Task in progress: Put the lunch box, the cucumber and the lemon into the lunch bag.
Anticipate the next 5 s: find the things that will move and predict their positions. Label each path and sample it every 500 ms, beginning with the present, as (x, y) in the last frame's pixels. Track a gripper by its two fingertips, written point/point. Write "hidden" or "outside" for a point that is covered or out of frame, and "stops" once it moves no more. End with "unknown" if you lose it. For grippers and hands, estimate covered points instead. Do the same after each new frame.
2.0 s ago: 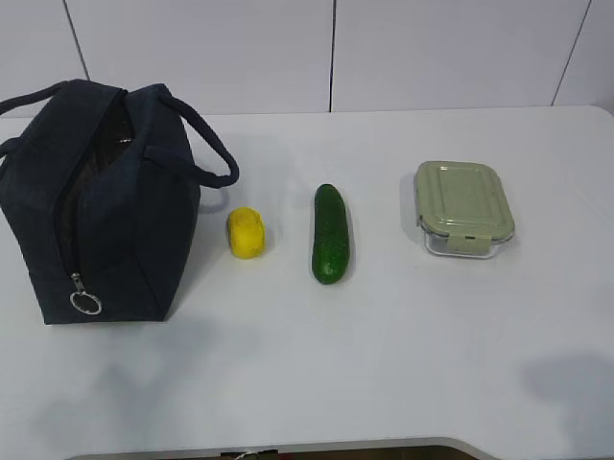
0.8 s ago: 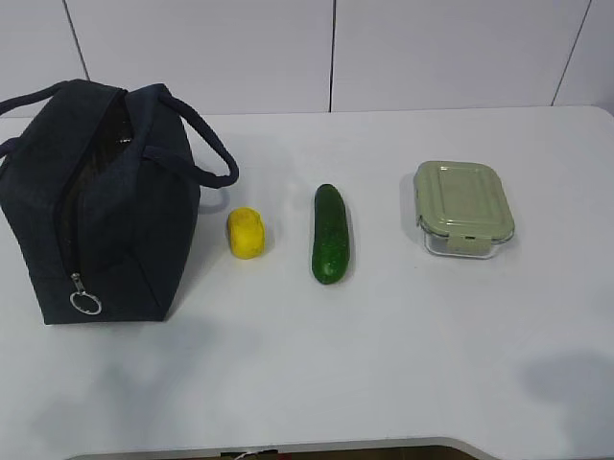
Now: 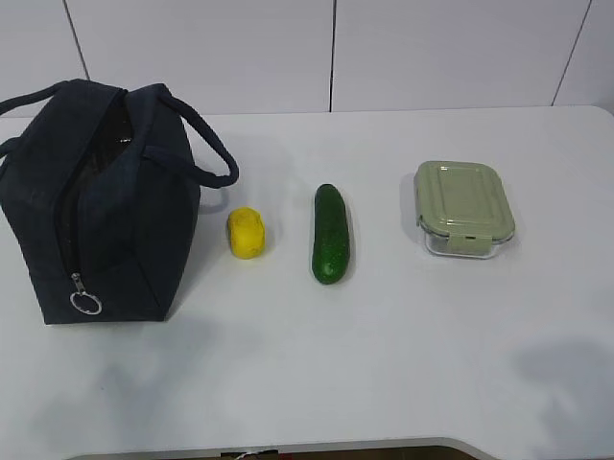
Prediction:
robot's right gripper: outside outside outside (533, 223)/(579, 218) (465, 143)/(503, 155) (518, 99)/(540, 132) (518, 143)/(539, 173) (509, 142)/(529, 170) (502, 157)/(522, 183) (494, 173)/(513, 197) (487, 189)/(505, 212)

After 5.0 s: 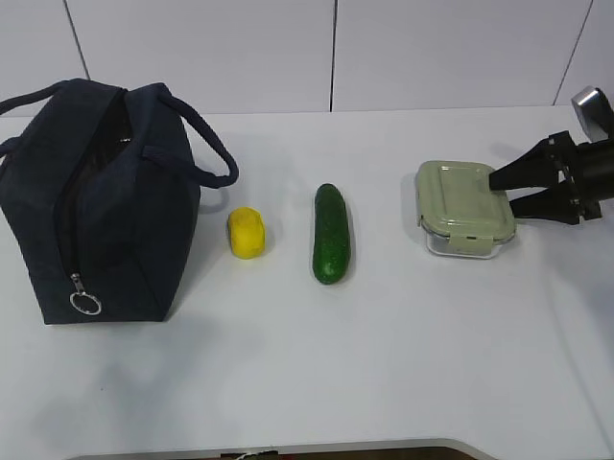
robot's right gripper: (487, 189)/(505, 212) (483, 189)/(500, 214) (482, 185)/(499, 210) (482, 184)/(498, 210) (482, 186)/(499, 212) (474, 196)/(491, 221) (466, 196)/(483, 221) (468, 199)/(483, 221) stops

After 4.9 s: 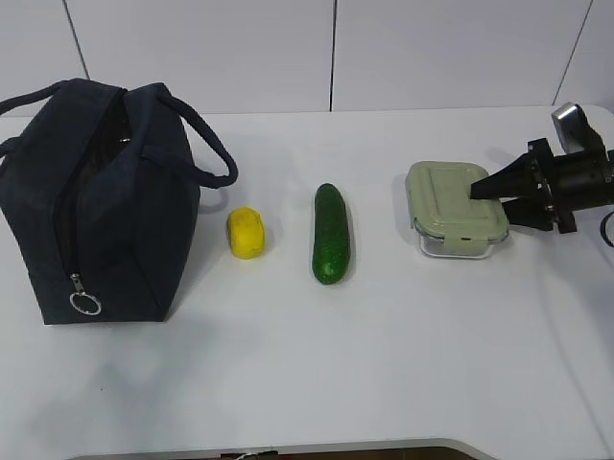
navy lunch bag: (104, 202) (104, 202) (104, 202) (104, 202) (104, 202) (104, 202) (104, 202) (104, 202) (110, 199) (119, 194) (131, 192)
green-lidded glass lunch box: (457, 209) (457, 209) (457, 209) (459, 207) (464, 193) (454, 174) (438, 155) (411, 130) (375, 87) (341, 46) (318, 47)
robot's left gripper: outside outside outside outside outside outside outside outside (1, 169)/(42, 145) (46, 178)/(75, 156) (68, 156)/(75, 149)
robot's right gripper: (469, 200)/(481, 218) (469, 200)/(481, 218) (469, 200)/(481, 219) (472, 197)/(484, 216) (476, 181)/(490, 200) (472, 159)/(486, 180) (450, 137)/(462, 159) (421, 127)/(433, 150) (384, 61)/(397, 87) (350, 32)/(363, 59) (333, 34)/(347, 63)

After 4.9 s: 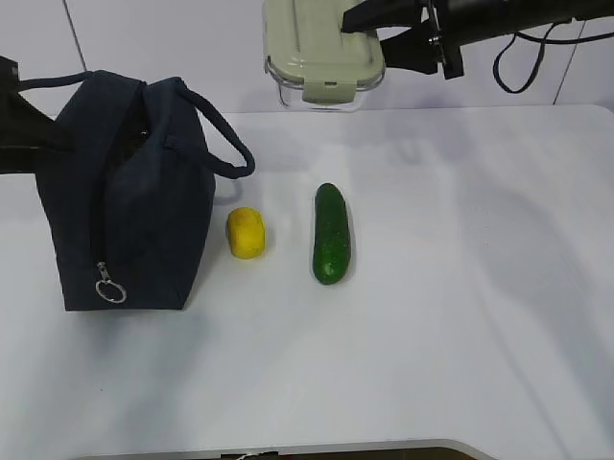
navy lunch bag: (129, 192) (139, 193) (153, 192) (166, 192) (172, 193) (176, 194) (177, 194) (173, 198) (168, 201) (164, 203) (160, 205)
yellow lemon: (246, 233) (246, 233) (249, 233) (255, 233) (269, 231) (286, 229) (281, 229) stops
green-lidded glass lunch box: (323, 46) (302, 52) (257, 67) (216, 85) (203, 114) (198, 160) (187, 166) (179, 180) (171, 192) (167, 199) (161, 209)
robot's left gripper: (62, 162)/(80, 145) (82, 156)/(83, 155) (120, 152)/(122, 151) (129, 154)/(130, 153) (129, 154)/(130, 153) (130, 153)/(131, 152) (132, 156)/(133, 155) (134, 160)/(135, 159) (135, 161)/(136, 160) (134, 164)/(135, 163) (124, 169)/(126, 169)
robot's right gripper: (336, 34)/(350, 62) (314, 39)/(329, 67) (269, 47)/(286, 76) (226, 60)/(244, 90) (221, 105)/(239, 130) (209, 152)/(230, 169) (187, 148)/(210, 147) (167, 176)/(191, 169) (159, 180)/(184, 173) (148, 180)/(176, 173) (159, 162)/(184, 150)

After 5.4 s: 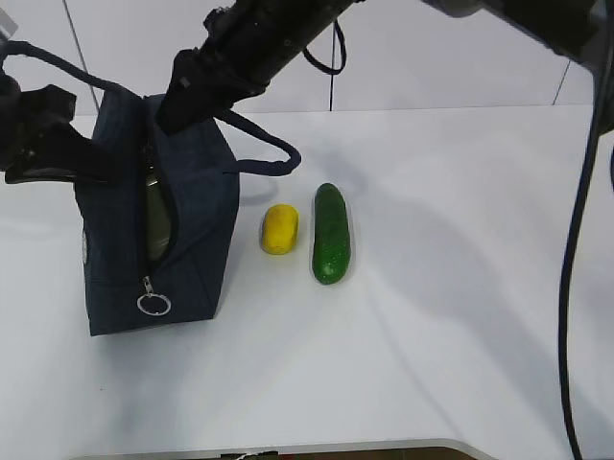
navy lunch bag: (156, 207) (143, 207) (129, 207) (114, 205) stops
green-lidded glass lunch box: (157, 217) (139, 219) (129, 220) hidden hidden hidden hidden hidden hidden hidden hidden
robot's left gripper: (113, 174)/(114, 174) (83, 179)/(84, 178) (35, 172)/(36, 171) (26, 169)/(27, 168) stops
robot's right gripper: (165, 130)/(189, 118) (251, 86)/(278, 72) (301, 122)/(332, 110) (322, 171)/(358, 163) (316, 197)/(362, 193) (306, 190)/(351, 189) (306, 206)/(351, 204) (304, 206)/(348, 205) (307, 214)/(348, 213) (312, 215)/(344, 214) (315, 216)/(342, 215)

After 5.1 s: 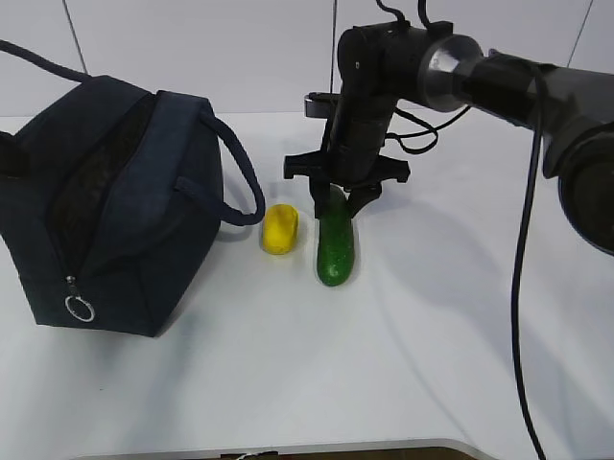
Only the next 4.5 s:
navy lunch bag: (111, 205) (111, 205) (113, 207) (117, 206) (122, 205) (124, 205) (124, 205) (116, 207) (105, 211) (99, 212)
green cucumber: (335, 236) (324, 180) (249, 122) (166, 121) (146, 158) (137, 181) (127, 195) hidden hidden hidden
green-lidded glass lunch box: hidden hidden hidden hidden hidden hidden (147, 223) (134, 225) hidden hidden
robot's left gripper: (26, 169)/(27, 169) (27, 169)/(28, 169) (34, 173)/(35, 173) (45, 163)/(46, 162) (49, 158)/(50, 157) (51, 158)/(52, 157) (51, 158)/(52, 157) (42, 160)/(43, 159) (19, 171)/(20, 170) outside
robot's right gripper: (316, 217)/(343, 216) (304, 165)/(331, 164) (228, 90)/(256, 101) (137, 82)/(169, 99) (119, 118)/(151, 132) (124, 143)/(156, 157) (121, 140)/(159, 156) (115, 104)/(155, 118) (158, 100)/(197, 105) (203, 103)/(239, 100)

